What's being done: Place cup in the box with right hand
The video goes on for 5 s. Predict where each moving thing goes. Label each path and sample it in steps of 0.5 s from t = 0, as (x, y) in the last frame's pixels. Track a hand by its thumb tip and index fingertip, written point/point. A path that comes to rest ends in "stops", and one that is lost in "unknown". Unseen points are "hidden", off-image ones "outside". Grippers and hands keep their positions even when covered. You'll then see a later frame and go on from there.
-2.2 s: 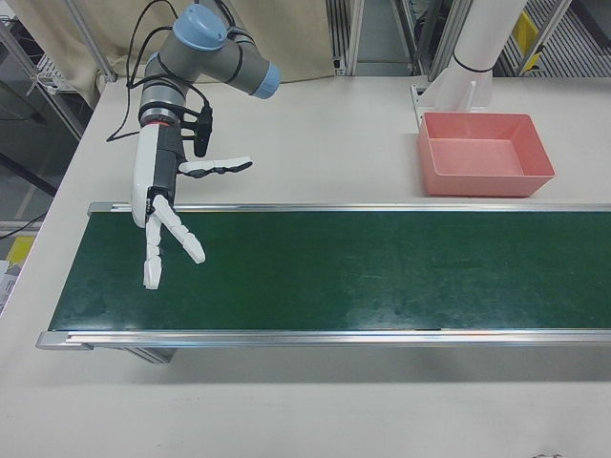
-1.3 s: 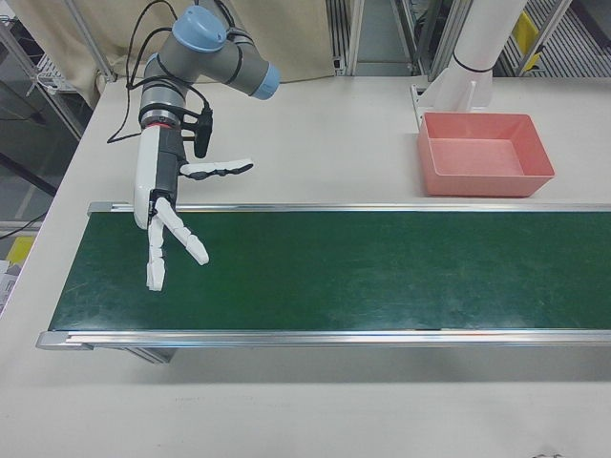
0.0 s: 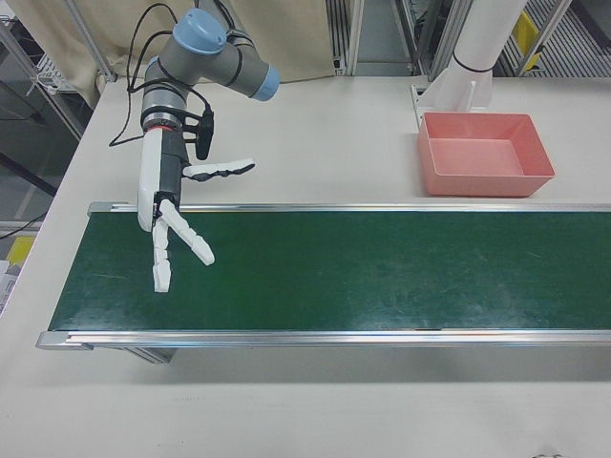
blue plastic cup: hidden hidden hidden hidden (573, 255) (509, 254) (440, 254) (374, 254) (309, 254) (257, 253) (230, 251)
five-fingered robot hand: (254, 163)/(211, 262) (255, 164)/(215, 261) (253, 179)/(215, 272) (253, 191)/(218, 281) (256, 199)/(225, 283) (262, 196)/(233, 286) (265, 194)/(238, 288) (265, 194)/(240, 289) (265, 203)/(239, 291) (261, 220)/(238, 290) (249, 230)/(242, 275)

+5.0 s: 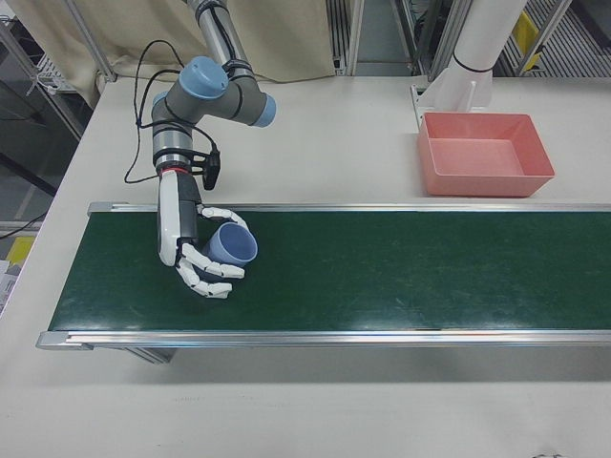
blue plastic cup: (227, 251) (324, 189) (421, 128) (466, 104) (488, 95) (504, 91) (488, 110) (472, 128) (463, 138) stops
five-fingered robot hand: (248, 231)/(243, 274) (332, 167)/(352, 209) (417, 103)/(461, 144) (461, 77)/(508, 116) (488, 68)/(529, 104) (499, 67)/(532, 103) (437, 105)/(454, 150) (374, 143)/(377, 198) (320, 168)/(306, 238) (276, 178)/(244, 266) (249, 184)/(205, 284)

